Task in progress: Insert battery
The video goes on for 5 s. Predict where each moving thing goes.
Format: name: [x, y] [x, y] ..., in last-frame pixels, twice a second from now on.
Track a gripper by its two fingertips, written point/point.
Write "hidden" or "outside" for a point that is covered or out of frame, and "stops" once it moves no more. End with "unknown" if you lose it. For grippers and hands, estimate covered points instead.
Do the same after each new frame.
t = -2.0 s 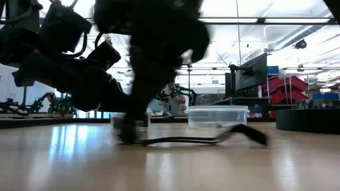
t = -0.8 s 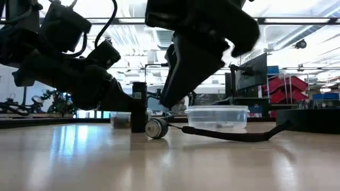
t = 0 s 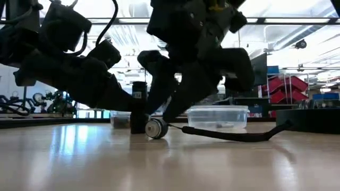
flashlight end cap with wrist strap: [157, 128] [159, 129] [160, 129] [163, 129] [180, 73] [189, 41] [193, 38] [192, 34] [191, 33] [190, 31] [189, 30]
black flashlight body: [139, 108] [139, 108] [132, 108] stops
left gripper: [147, 110]/[144, 108] [152, 107]/[147, 105] [154, 109]/[147, 106] [148, 90]/[142, 90] [148, 36]/[141, 37] [173, 46]/[178, 38] [184, 50]/[186, 38] [189, 46]/[188, 32] [190, 41]/[189, 29] [190, 36]/[190, 27] [190, 31]/[190, 25]
right gripper: [165, 121]/[148, 113] [169, 138]/[150, 129] [167, 140]/[152, 131] [169, 140]/[159, 131] [184, 80]/[178, 71] [186, 54]/[188, 40] [192, 52]/[191, 38] [192, 48]/[191, 34] [190, 47]/[190, 32] [188, 46]/[190, 31] [186, 45]/[189, 30]

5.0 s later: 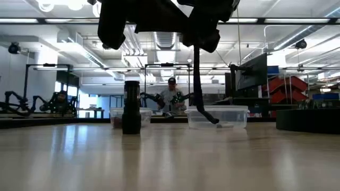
flashlight end cap with wrist strap: [189, 30] [189, 34] [190, 38] [193, 41] [194, 39] [191, 38] [183, 36] [181, 32] hidden hidden hidden
left gripper: [190, 31]/[190, 25] [190, 36]/[190, 29] [191, 41]/[191, 33] [189, 54]/[193, 37] [191, 50]/[194, 36] [192, 45]/[193, 34] [186, 42]/[189, 32] [183, 39]/[188, 30] outside outside outside
right gripper: [186, 45]/[189, 30] [185, 47]/[189, 33] [184, 49]/[189, 35] [190, 50]/[193, 37] [191, 49]/[194, 35] [192, 46]/[195, 34] [201, 40]/[201, 31] [201, 38]/[195, 31] outside outside outside

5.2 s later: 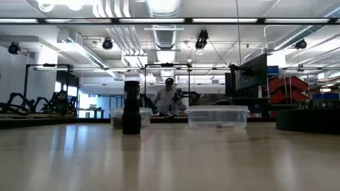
left gripper: outside outside outside outside outside outside outside outside outside [110, 98]/[101, 77] [123, 107]/[110, 85]

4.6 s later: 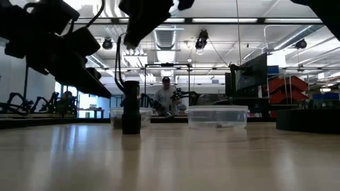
flashlight end cap with wrist strap: [131, 42] [135, 47] [140, 47] [156, 57] [162, 64] [161, 69] [163, 75] [164, 77] [166, 78] [169, 79] [173, 78]
black flashlight body: [132, 108] [132, 108] [143, 108] [157, 107] [163, 107] [163, 107] [163, 107] [164, 107] [166, 107] [169, 107] [173, 108]
left gripper: [110, 98]/[101, 77] [126, 109]/[113, 86] [142, 129]/[134, 101] [156, 129]/[153, 111] [162, 130]/[161, 116] [162, 130]/[161, 117] [162, 131]/[161, 119] [163, 131]/[161, 119] [165, 125]/[164, 117] [169, 118]/[167, 113] [172, 114]/[171, 109]
right gripper: [132, 47]/[126, 41] [135, 51]/[130, 45] [140, 51]/[135, 45] [156, 61]/[151, 55] [162, 67]/[157, 62] [161, 73]/[157, 67] [163, 78]/[158, 73] [164, 80]/[160, 75] [166, 81]/[162, 76] [169, 82]/[165, 76] [173, 82]/[169, 76]

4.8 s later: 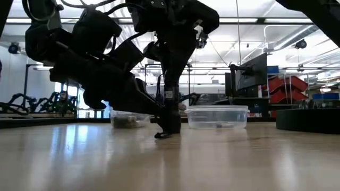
flashlight end cap with wrist strap: [172, 79] [175, 78] [178, 76] [180, 76] [180, 76] [181, 77] [179, 77] [176, 77] stops
black flashlight body: [172, 108] [175, 107] [179, 107] [181, 107] [181, 107] [181, 107] [180, 107] [177, 107] [175, 108] [177, 108] [179, 107]
left gripper: [171, 115]/[170, 110] [174, 113]/[173, 109] [177, 111]/[175, 108] [179, 110]/[177, 108] [178, 112]/[176, 109] [169, 117]/[169, 113] [169, 114]/[169, 110] [169, 110]/[169, 105] [172, 106]/[170, 101] [179, 103]/[175, 99] [179, 102]/[175, 98]
right gripper: [172, 83]/[167, 77] [175, 81]/[171, 76] [179, 79]/[174, 74] [181, 78]/[176, 74] [181, 79]/[176, 75] [181, 80]/[176, 75] [179, 81]/[175, 76] [176, 82]/[172, 76] stops

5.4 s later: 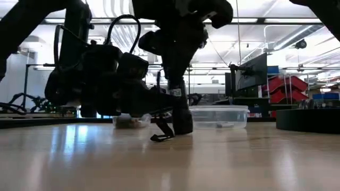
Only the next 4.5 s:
flashlight end cap with wrist strap: [175, 76] [175, 76] [182, 77] stops
small clear tub of batteries: [132, 118] [132, 118] [132, 118] [134, 118] [141, 117] [149, 116] [152, 116] [156, 117] stops
left gripper: [179, 101]/[175, 98] [174, 99]/[173, 95] [149, 97]/[145, 95] [165, 100]/[158, 96] [174, 101]/[168, 98] [170, 105]/[172, 100] [157, 119]/[175, 110] [145, 133]/[178, 120] [142, 140]/[181, 126] [154, 136]/[183, 124]
right gripper: [175, 81]/[171, 75] [174, 81]/[170, 75] [181, 82]/[177, 75] stops

